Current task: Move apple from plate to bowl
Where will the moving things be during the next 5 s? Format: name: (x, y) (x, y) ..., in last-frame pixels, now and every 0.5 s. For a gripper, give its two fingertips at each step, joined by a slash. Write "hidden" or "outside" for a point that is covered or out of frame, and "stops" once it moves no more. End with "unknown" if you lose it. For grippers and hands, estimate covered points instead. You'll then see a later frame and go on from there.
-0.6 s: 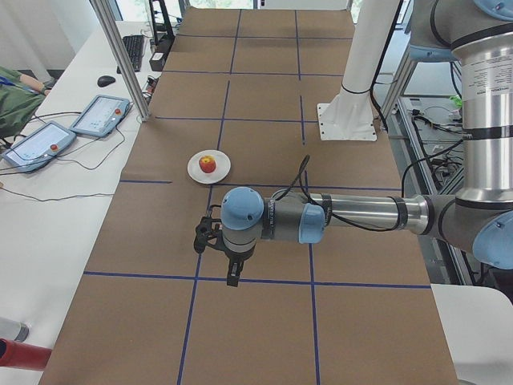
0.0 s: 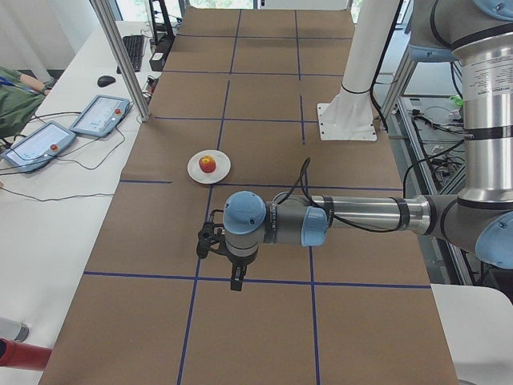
red and yellow apple: (208, 164) (208, 164) (208, 164) (208, 164) (208, 164) (208, 164) (208, 164) (205, 163) (198, 162) (202, 170) (218, 192)
black robot gripper: (236, 290)/(237, 279) (218, 247)/(219, 237) (200, 204)/(201, 195) (196, 176)/(197, 168) (205, 164)/(205, 156) (206, 166)/(206, 157) (207, 169)/(207, 160) (206, 171)/(205, 161) (199, 169)/(198, 160) (203, 179)/(203, 169) (221, 202)/(220, 191)

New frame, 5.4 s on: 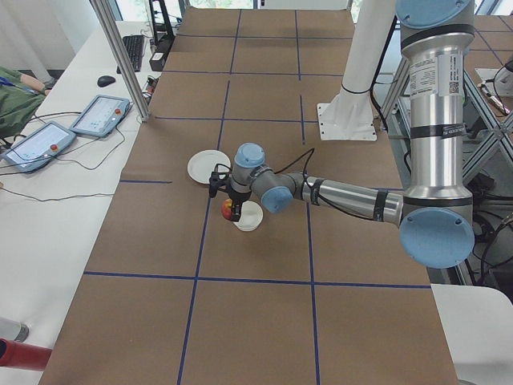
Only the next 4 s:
red and yellow apple: (231, 209) (234, 211) (238, 212) (241, 213) (241, 213) (241, 213) hidden hidden hidden
black robot gripper: (235, 221)/(233, 209) (239, 221)/(237, 210) (243, 222)/(241, 211) (247, 222)/(244, 212) (229, 239)/(229, 228) (209, 256)/(212, 246) (217, 274)/(220, 264) (228, 286)/(231, 276) (226, 288)/(229, 278)

